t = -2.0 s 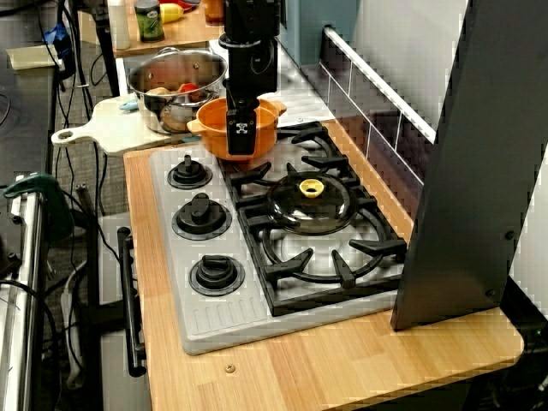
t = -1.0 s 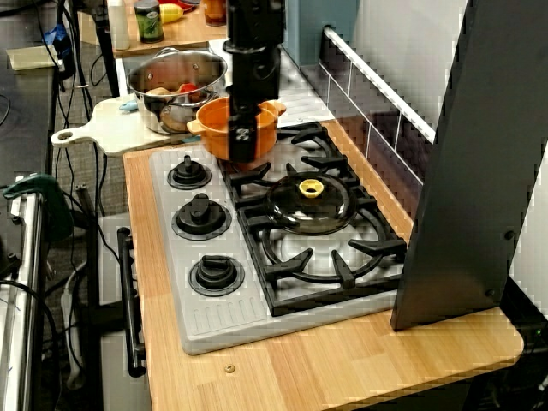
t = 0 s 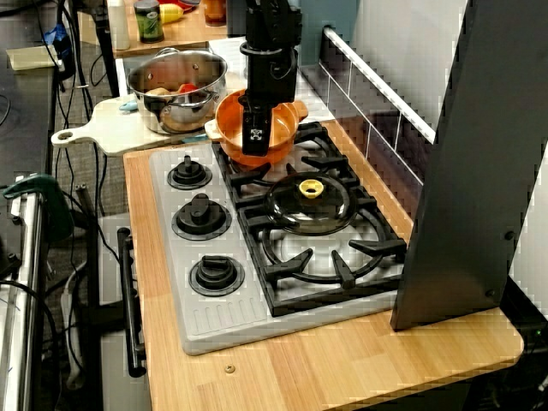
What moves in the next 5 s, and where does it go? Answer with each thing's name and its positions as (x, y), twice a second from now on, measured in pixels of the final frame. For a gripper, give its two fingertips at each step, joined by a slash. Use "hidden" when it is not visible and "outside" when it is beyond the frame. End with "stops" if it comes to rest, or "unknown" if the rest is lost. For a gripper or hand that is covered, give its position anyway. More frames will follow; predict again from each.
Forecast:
orange pot: (256, 128) (263, 126) (264, 133) (268, 141) (270, 140) stops
black robot gripper: (255, 153)/(258, 143) (261, 148)/(264, 138) (263, 146)/(266, 137) (266, 147)/(269, 137) (267, 147)/(270, 137) (269, 147)/(272, 137) (275, 152)/(277, 140) (275, 147)/(278, 131) (276, 145)/(281, 125) (275, 160)/(283, 135) (282, 164)/(292, 138)

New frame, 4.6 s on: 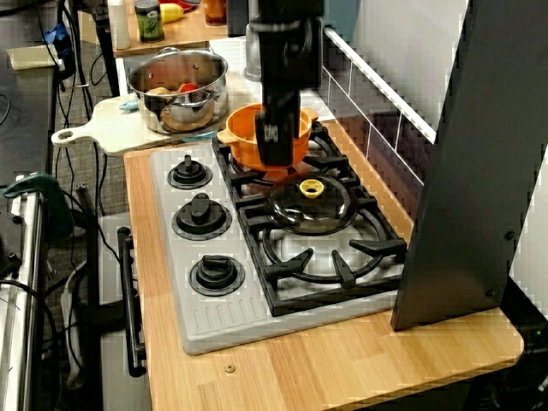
black robot gripper: (275, 163)/(283, 137) (283, 165)/(294, 139) (293, 167)/(304, 141) (303, 171)/(313, 145) (306, 186)/(315, 160) (306, 200)/(315, 173) (306, 204)/(316, 178) (306, 207)/(315, 181) (305, 211)/(315, 184) (306, 207)/(314, 186) (306, 204)/(313, 188)

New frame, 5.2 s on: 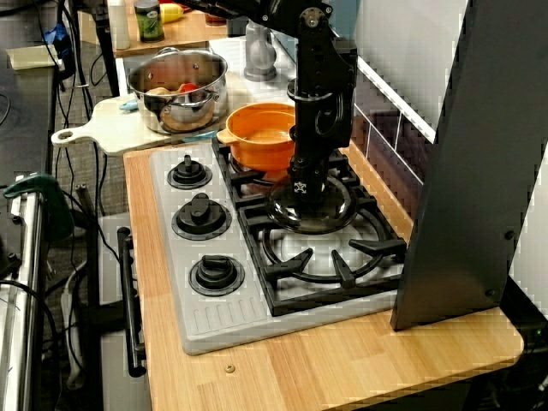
tinted lid with yellow knob: (312, 202) (305, 197) (306, 158) (300, 134) (295, 111) (290, 100) (285, 99) (280, 98) (277, 97) (276, 100) (272, 110)
black robot gripper: (307, 202)/(313, 188) (301, 192)/(307, 180) (301, 149)/(307, 138) (296, 124)/(301, 115) (290, 100)/(295, 91) (285, 89)/(290, 82) (280, 88)/(286, 80) (276, 87)/(281, 79) (273, 87)/(278, 79) (272, 90)/(277, 82) (268, 100)/(273, 92)

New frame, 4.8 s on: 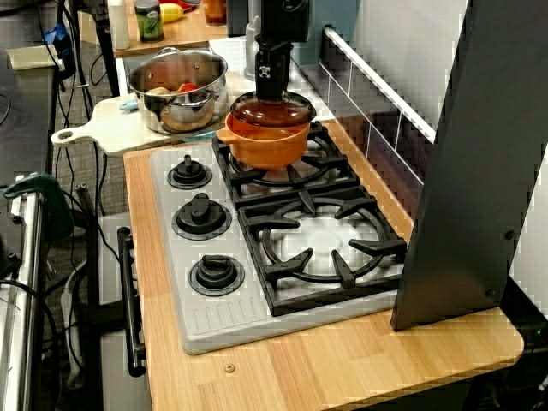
tinted lid with yellow knob: (272, 109) (271, 112) (269, 115) (268, 117) (267, 117) (271, 109) (272, 110) (270, 111) (263, 114) (260, 118) (259, 120)
black robot gripper: (269, 98)/(274, 91) (266, 102)/(272, 94) (264, 105)/(270, 97) (263, 106)/(269, 98) (261, 106)/(269, 98) (266, 98)/(273, 90) (267, 100)/(274, 92) (262, 101)/(272, 92) (255, 104)/(265, 95) (251, 107)/(262, 98) (250, 110)/(261, 101)

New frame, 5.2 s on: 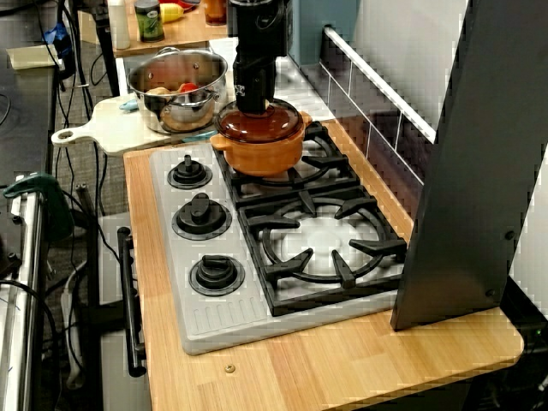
black robot gripper: (250, 111)/(261, 102) (250, 114)/(262, 101) (247, 117)/(264, 96) (251, 82)/(265, 63) (242, 62)/(250, 45) (238, 65)/(242, 48) (233, 66)/(237, 49) (235, 70)/(237, 52) (239, 65)/(234, 49) (239, 61)/(232, 45) (236, 65)/(229, 50)

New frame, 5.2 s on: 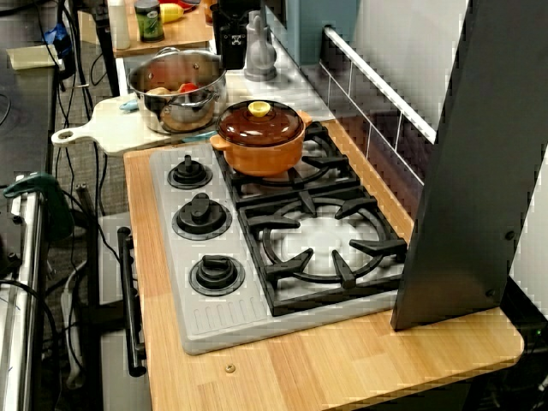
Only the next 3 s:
black robot gripper: (235, 68)/(229, 52) (221, 61)/(219, 45) (202, 58)/(204, 41) (194, 56)/(203, 41) (191, 52)/(205, 39) (188, 66)/(205, 51) (179, 80)/(199, 65)

